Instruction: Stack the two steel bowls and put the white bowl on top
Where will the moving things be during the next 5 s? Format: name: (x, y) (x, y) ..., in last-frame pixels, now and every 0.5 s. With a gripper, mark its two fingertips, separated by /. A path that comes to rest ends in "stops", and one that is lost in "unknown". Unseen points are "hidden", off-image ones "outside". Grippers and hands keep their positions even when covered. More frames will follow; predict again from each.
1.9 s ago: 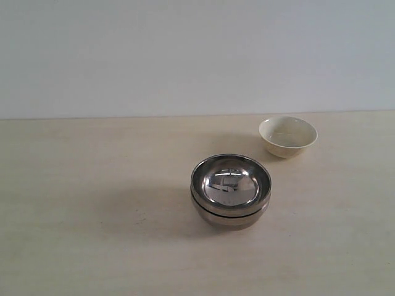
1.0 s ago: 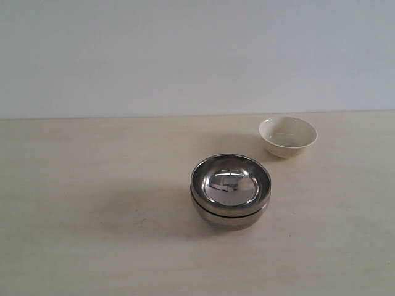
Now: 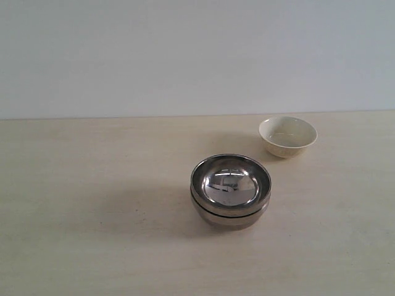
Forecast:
white bowl: (288, 137) (288, 137) (288, 137) (288, 137) (288, 137) (288, 137) (288, 137) (287, 138) (286, 129) (273, 133) (251, 150)
robot's right gripper: outside outside outside outside (337, 75)/(393, 89) (301, 119)/(343, 129) (290, 133)/(327, 142) (289, 143)/(319, 150) (301, 139)/(303, 140) (307, 94)/(309, 94) (246, 145)/(249, 145)

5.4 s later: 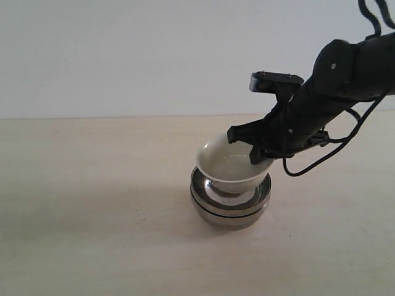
white bowl: (235, 163) (236, 169) (238, 175) (239, 180) stops
nested pair of steel bowls: (231, 191) (235, 190) (239, 189) (242, 188) stops
robot's right gripper: (252, 159)/(254, 159) (248, 169)/(250, 169) (246, 174)/(252, 174) (235, 155)/(261, 153) (237, 145)/(257, 143) (211, 148)/(211, 148) (211, 161)/(211, 161) (209, 142)/(210, 142) (210, 153)/(210, 153) (211, 144)/(211, 144) (261, 54)/(262, 54)

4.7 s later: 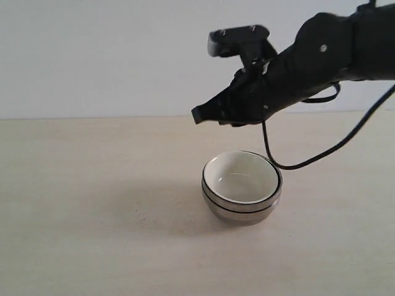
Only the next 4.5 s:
robot's right gripper: (220, 115)/(220, 115) outside outside outside outside outside outside outside outside outside

